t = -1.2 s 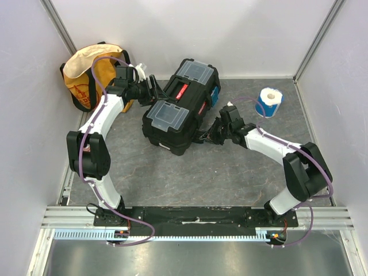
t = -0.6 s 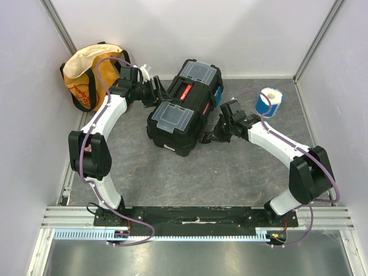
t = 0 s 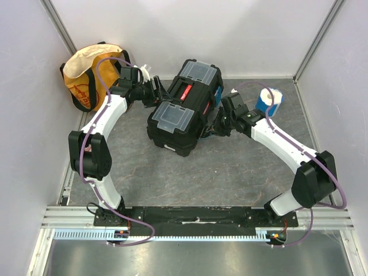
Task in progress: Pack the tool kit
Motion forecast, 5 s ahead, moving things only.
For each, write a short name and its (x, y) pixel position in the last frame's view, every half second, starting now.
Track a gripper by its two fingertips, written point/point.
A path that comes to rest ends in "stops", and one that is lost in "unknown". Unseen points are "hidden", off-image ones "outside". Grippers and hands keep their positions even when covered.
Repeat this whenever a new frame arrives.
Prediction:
black plastic toolbox: (185, 108) (185, 108) (185, 108) (185, 108) (185, 108) (176, 109) (170, 110) (175, 110) (178, 110) (179, 110) (183, 106)
robot's left gripper: (162, 104)/(172, 100) (162, 104)/(172, 100) (162, 104)/(172, 100) (162, 104)/(172, 100) (160, 103)/(170, 98) (141, 108)/(151, 101) (127, 111)/(135, 102) (134, 129)/(141, 123) (145, 130)/(152, 125) (148, 130)/(154, 126) (155, 122)/(159, 120)
robot's right gripper: (208, 131)/(209, 131) (197, 120)/(204, 123) (194, 115)/(198, 117) (194, 116)/(196, 117) (203, 109)/(208, 111) (213, 116)/(229, 122) (215, 130)/(223, 132) (209, 141)/(216, 143) (208, 144)/(213, 144) (207, 143)/(209, 143) (205, 142)/(206, 143)

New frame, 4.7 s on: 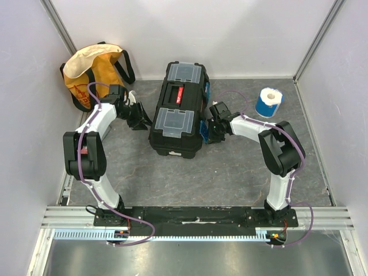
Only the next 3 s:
black plastic toolbox: (179, 110) (186, 104) (189, 105) (193, 108) (194, 113) (189, 112) (189, 112)
robot's left gripper: (150, 129)/(155, 125) (157, 119)/(160, 116) (158, 115)/(161, 112) (161, 122)/(164, 119) (164, 133)/(167, 128) (156, 135)/(163, 129) (123, 123)/(137, 116)
robot's right gripper: (206, 143)/(207, 143) (203, 139)/(203, 139) (201, 137)/(204, 138) (216, 133)/(225, 138) (220, 120)/(232, 127) (218, 117)/(231, 123) (255, 109)/(275, 118)

